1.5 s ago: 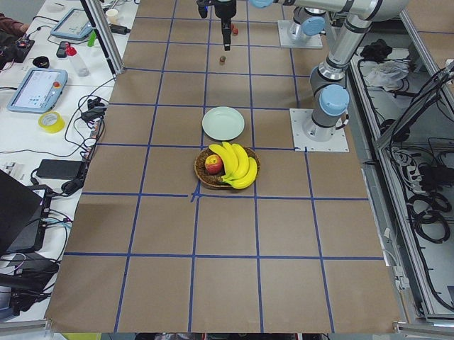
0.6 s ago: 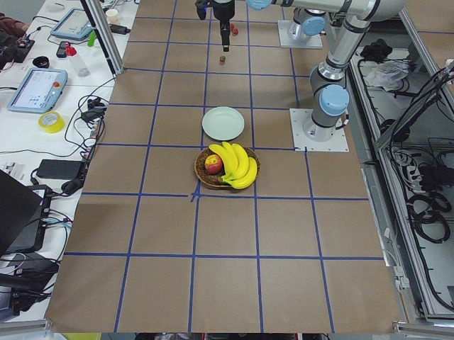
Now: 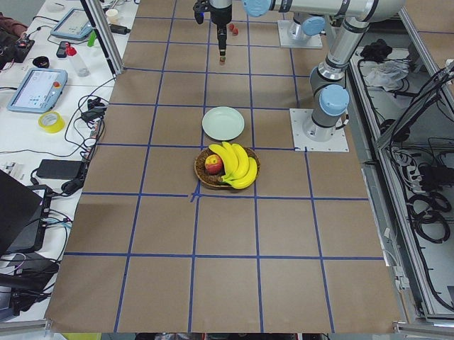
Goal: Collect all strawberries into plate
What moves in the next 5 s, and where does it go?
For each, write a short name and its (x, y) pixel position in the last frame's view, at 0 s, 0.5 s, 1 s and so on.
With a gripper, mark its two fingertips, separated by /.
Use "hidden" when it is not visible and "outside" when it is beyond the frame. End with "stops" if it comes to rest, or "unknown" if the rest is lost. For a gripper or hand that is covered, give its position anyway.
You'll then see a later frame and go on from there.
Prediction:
small red strawberry: (223, 59) (223, 59) (223, 59) (223, 59) (223, 59) (223, 59) (223, 59) (223, 59) (222, 66) (221, 74) (220, 81)
robot's right gripper: outside outside outside outside (208, 30)/(210, 20) (216, 57)/(218, 47) (221, 63)/(223, 56) (223, 64)/(223, 61) (221, 68)/(221, 65) (220, 81)/(221, 78) (218, 86)/(219, 83)

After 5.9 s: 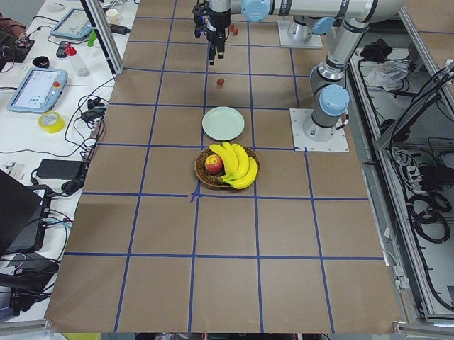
small red strawberry: (235, 31) (235, 31) (235, 31) (235, 31) (235, 31) (235, 32) (232, 47) (229, 63) (227, 76) (227, 82) (226, 89)
robot's right gripper: (212, 67)/(214, 58) (214, 44)/(215, 35) (223, 35)/(223, 25) (232, 36)/(234, 26) (234, 36)/(237, 28) (235, 34)/(236, 31) (226, 35)/(227, 32) (226, 58)/(227, 55) (227, 83)/(228, 80) (227, 87)/(228, 85) (225, 86)/(227, 80)

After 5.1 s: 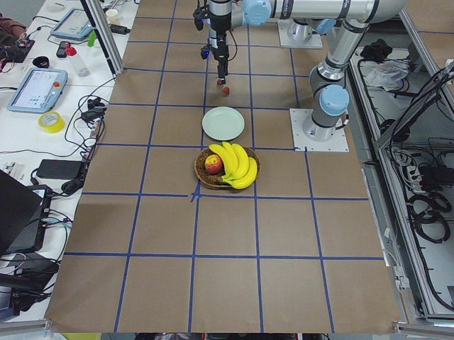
small red strawberry: hidden hidden (231, 27) (231, 27) (231, 27) (231, 30) (230, 32) (228, 44) (225, 60) (220, 72) (215, 78)
robot's right gripper: (225, 85)/(227, 77) (215, 64)/(217, 55) (215, 42)/(216, 33) (223, 29)/(221, 20) (231, 32)/(229, 23) (232, 33)/(231, 27) (231, 33)/(231, 30) (226, 46)/(227, 42) (225, 64)/(227, 61) (219, 76)/(221, 72) (216, 81)/(218, 78)

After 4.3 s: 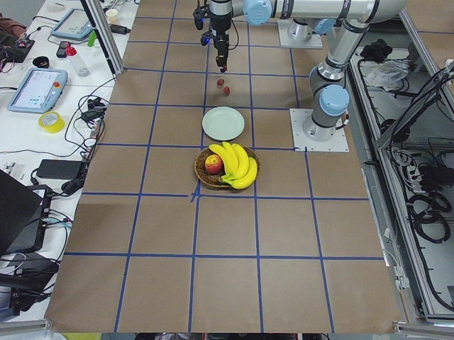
small red strawberry: (223, 69) (217, 75) (216, 80) (218, 84) (217, 88) (214, 90) stops
robot's left gripper: (221, 62)/(220, 48) (221, 62)/(220, 48) (221, 62)/(220, 48) (221, 62)/(220, 48) (221, 63)/(220, 49) (220, 66)/(219, 52) (219, 69)/(218, 55) (214, 83)/(213, 70) (207, 86)/(207, 72) (206, 90)/(207, 76) (207, 95)/(209, 82)
robot's right gripper: (224, 73)/(226, 69) (215, 79)/(217, 76) (217, 83)/(219, 80) (219, 86)/(221, 82) (217, 84)/(222, 76) (216, 66)/(219, 58) (213, 28)/(215, 20) outside outside outside outside

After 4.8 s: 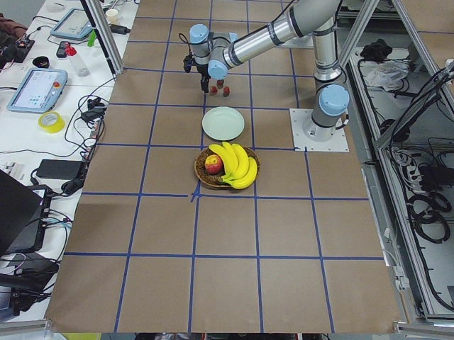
small red strawberry: (214, 90) (214, 90) (214, 90) (209, 92) (204, 94) (203, 103) (212, 123) (220, 128) (228, 133) stops
robot's left gripper: (207, 93)/(208, 80) (209, 96)/(211, 84) (212, 97)/(213, 89) (212, 94)/(213, 90) (203, 90)/(204, 85) (202, 105)/(203, 100) (214, 127)/(214, 122) (219, 131)/(220, 121) (212, 112)/(212, 97) (217, 89)/(217, 76) (220, 91)/(224, 78)

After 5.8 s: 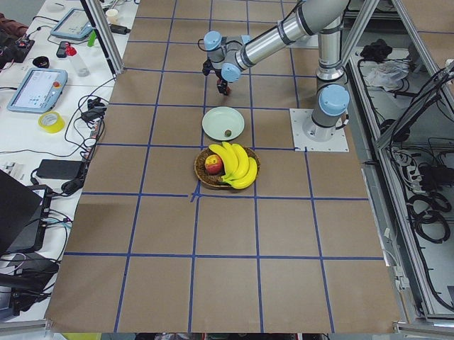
small red strawberry: (226, 91) (224, 88) (218, 91) (211, 99) (209, 109) (215, 123) (219, 126) stops
robot's left gripper: (226, 96)/(231, 83) (226, 93)/(228, 88) (218, 87)/(220, 83) (208, 94)/(211, 90) (212, 115)/(214, 110) (215, 122)/(218, 114) (211, 116)/(216, 102) (211, 93)/(211, 79) (214, 81)/(213, 68) (219, 84)/(219, 70) (222, 87)/(222, 74)

